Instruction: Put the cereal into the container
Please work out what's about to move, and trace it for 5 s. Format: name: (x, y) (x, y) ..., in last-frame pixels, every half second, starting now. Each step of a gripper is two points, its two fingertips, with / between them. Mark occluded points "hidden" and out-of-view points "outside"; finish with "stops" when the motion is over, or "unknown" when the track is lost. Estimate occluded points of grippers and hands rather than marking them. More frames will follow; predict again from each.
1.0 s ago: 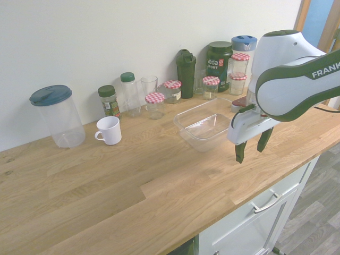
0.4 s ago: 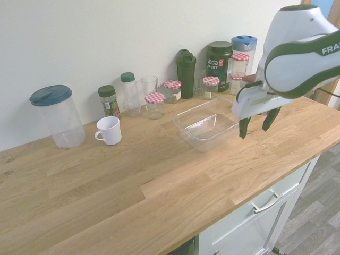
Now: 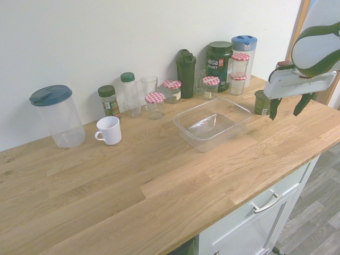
dark green cereal cup: (265, 103) (265, 103) (265, 103) (264, 102) (264, 102) (265, 102) (249, 65) (205, 93) (199, 110) (199, 115) (200, 117)
robot gripper: (272, 120)/(295, 115) (268, 120)/(290, 117) (260, 115)/(280, 114) (257, 112)/(277, 112) (254, 110)/(274, 109) (254, 107)/(273, 107) (236, 71)/(257, 71) (194, 102)/(215, 97) (190, 120)/(209, 114) (191, 125)/(210, 119) (192, 127)/(213, 122)

